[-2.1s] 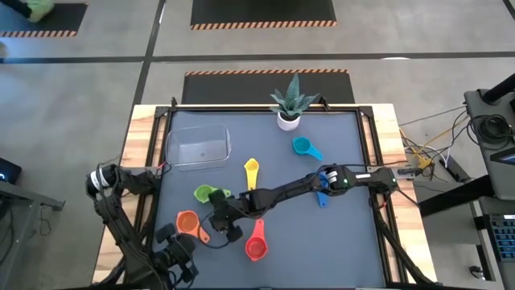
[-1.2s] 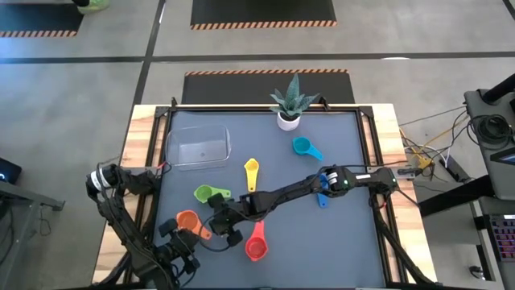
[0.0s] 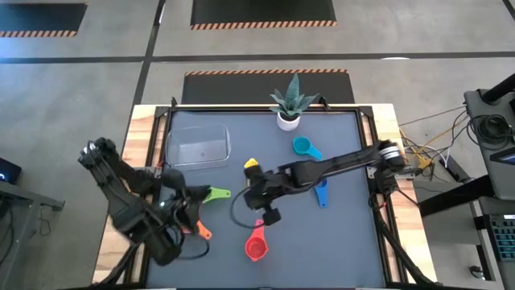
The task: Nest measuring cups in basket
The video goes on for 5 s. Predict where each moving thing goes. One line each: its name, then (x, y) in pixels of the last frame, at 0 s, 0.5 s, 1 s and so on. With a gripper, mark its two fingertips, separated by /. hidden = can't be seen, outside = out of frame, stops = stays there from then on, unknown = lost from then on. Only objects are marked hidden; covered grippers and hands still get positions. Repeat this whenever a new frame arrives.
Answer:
robot's left gripper: (210, 186)/(211, 188) (238, 204)/(238, 207) (231, 192)/(231, 194) (212, 169)/(212, 172) (209, 162)/(210, 164) stops
robot's right gripper: (247, 201)/(247, 201) (267, 187)/(267, 187) (276, 183)/(276, 183) (282, 184)/(282, 184) (271, 188)/(271, 188) (265, 190)/(265, 190) (259, 209)/(258, 198) (265, 229)/(260, 219) (254, 232)/(251, 227) (249, 244)/(245, 240) (251, 247)/(243, 240)

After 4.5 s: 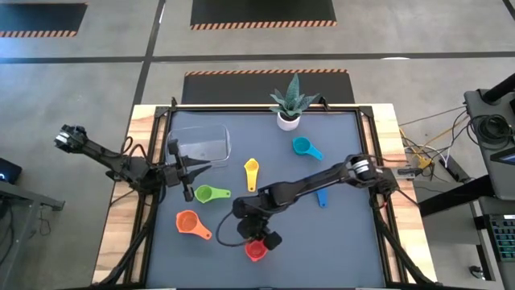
red measuring cup: (257, 242) (257, 242) (256, 242) (255, 242) (248, 233) (235, 217) (223, 209) (214, 210) (208, 211) (204, 211) (200, 214)
robot's left gripper: (210, 162)/(211, 165) (210, 162)/(211, 165) (210, 162)/(211, 165) (210, 162)/(211, 165) (210, 162)/(211, 165) (210, 162)/(211, 164) (208, 158)/(209, 161) (203, 155)/(204, 157) stops
robot's right gripper: (249, 244)/(245, 240) (251, 247)/(243, 240) (249, 248)/(243, 242) (246, 246)/(245, 244) (240, 236)/(240, 236) (229, 207)/(229, 207) (219, 200)/(219, 200) (212, 200)/(212, 200) (205, 202)/(205, 201) (201, 201)/(201, 201) (196, 203)/(196, 203)

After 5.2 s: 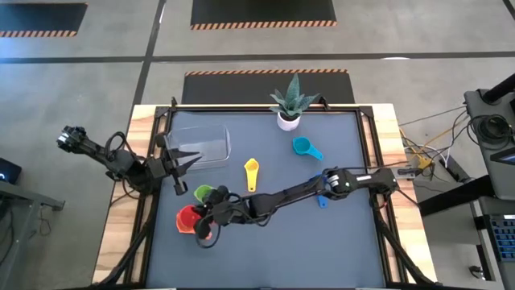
robot's right gripper: (193, 207)/(193, 206) (195, 207)/(195, 207) (194, 210)/(194, 210) (194, 212)/(194, 211) (193, 212)/(193, 212) (191, 210)/(192, 210) (189, 209)/(189, 209) (189, 209)/(189, 208) (189, 209)/(189, 208) (188, 211)/(191, 206) (207, 206)/(208, 200)

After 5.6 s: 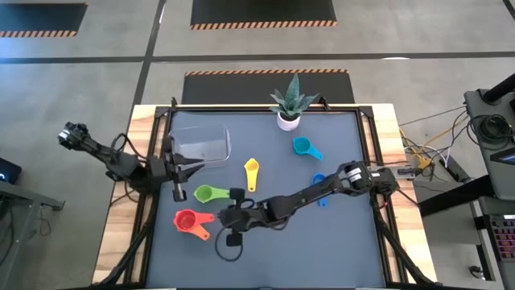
robot's left gripper: (204, 162)/(205, 164) (215, 169)/(215, 171) (217, 169)/(217, 171) (217, 169)/(217, 171) (217, 169)/(217, 172) (217, 169)/(217, 172) (217, 169)/(217, 172) (217, 170)/(218, 173) (225, 194)/(225, 196) (223, 201)/(223, 203) (223, 201)/(223, 203)
robot's right gripper: (217, 216)/(217, 216) (215, 203)/(215, 203) (211, 207)/(211, 207) (210, 208)/(210, 208) (210, 215)/(210, 215) (208, 220)/(208, 220) (209, 220)/(209, 220) (209, 218)/(209, 218) (209, 222)/(209, 222) (210, 227)/(210, 227) (209, 232)/(209, 232)

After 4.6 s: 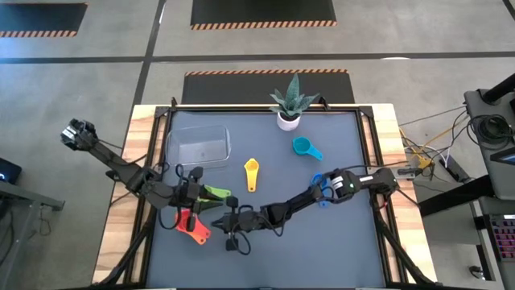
robot's left gripper: (223, 201)/(223, 203) (223, 201)/(223, 203) (203, 205)/(203, 207) (207, 221)/(207, 223) (208, 219)/(207, 221) (207, 221)/(207, 221) (202, 230)/(202, 230) (191, 236)/(191, 236) (178, 250)/(178, 250) (181, 245)/(181, 245) (183, 244)/(183, 244)
robot's right gripper: (210, 225)/(210, 225) (209, 233)/(209, 233) (223, 229)/(223, 229) (243, 219)/(243, 219) (247, 217)/(247, 217) (247, 215)/(247, 215) (247, 215)/(247, 215) (246, 215)/(246, 215) (230, 220)/(230, 220) (207, 227)/(207, 227) (199, 235)/(199, 235)

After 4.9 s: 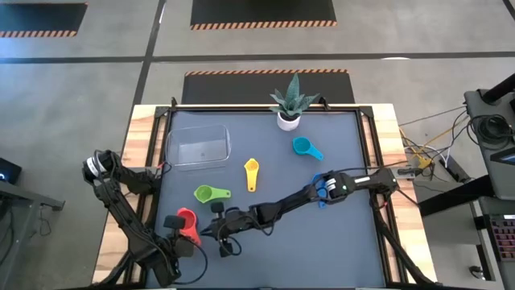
robot's left gripper: (183, 244)/(183, 244) (185, 243)/(185, 243) (188, 242)/(188, 242) (188, 242)/(188, 242) (211, 223)/(211, 223) (228, 201)/(228, 201) (224, 180)/(224, 180) (218, 165)/(218, 165) stops
robot's right gripper: (200, 234)/(200, 234) (197, 236)/(197, 236) (197, 237)/(197, 237) (207, 236)/(207, 236) (236, 223)/(236, 223) (271, 202)/(271, 202) (304, 166)/(304, 166) (311, 147)/(311, 146) (311, 150)/(316, 141) (307, 153)/(313, 142) (309, 152)/(311, 147)

